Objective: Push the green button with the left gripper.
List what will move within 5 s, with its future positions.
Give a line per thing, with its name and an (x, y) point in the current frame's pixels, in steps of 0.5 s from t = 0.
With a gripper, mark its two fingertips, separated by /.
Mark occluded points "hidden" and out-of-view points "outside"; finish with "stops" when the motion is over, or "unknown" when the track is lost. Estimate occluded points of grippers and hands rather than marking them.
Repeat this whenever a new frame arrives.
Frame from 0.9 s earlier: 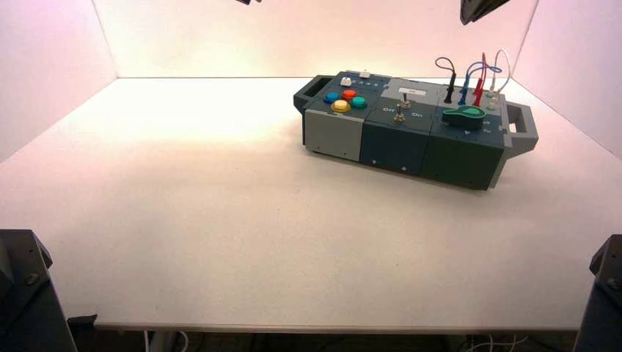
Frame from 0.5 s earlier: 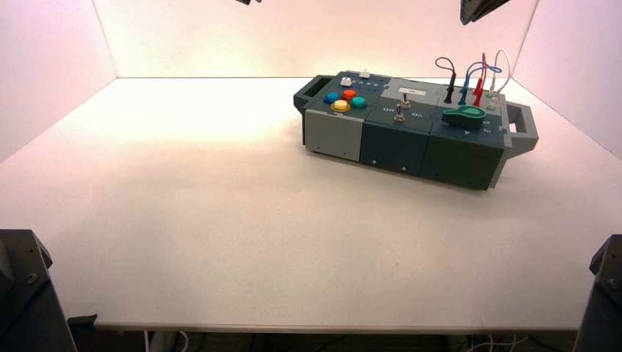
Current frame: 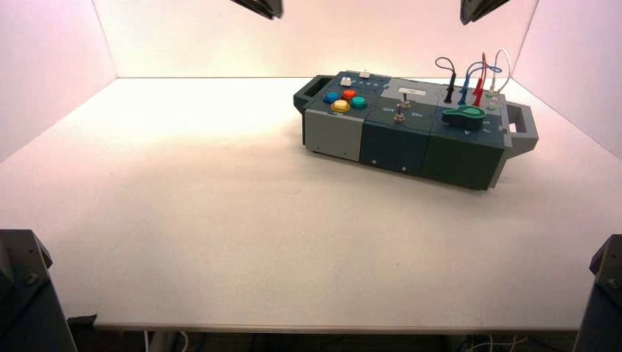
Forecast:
left gripper: (271, 18)/(281, 17) (309, 37)/(315, 35) (336, 61)/(341, 60) (350, 80)/(353, 79) (357, 94)/(361, 93) (362, 104)/(366, 103) (355, 97)/(359, 96) (352, 93)/(355, 92) (355, 95)/(359, 94) (358, 98)/(362, 97) (359, 99)/(363, 98)
right gripper: (464, 24)/(473, 21) (463, 25)/(473, 22) (463, 25)/(472, 22) (465, 22)/(474, 19) (468, 16)/(478, 13) (470, 10)/(480, 7) (470, 7)/(481, 4) (470, 5)/(481, 2) stops

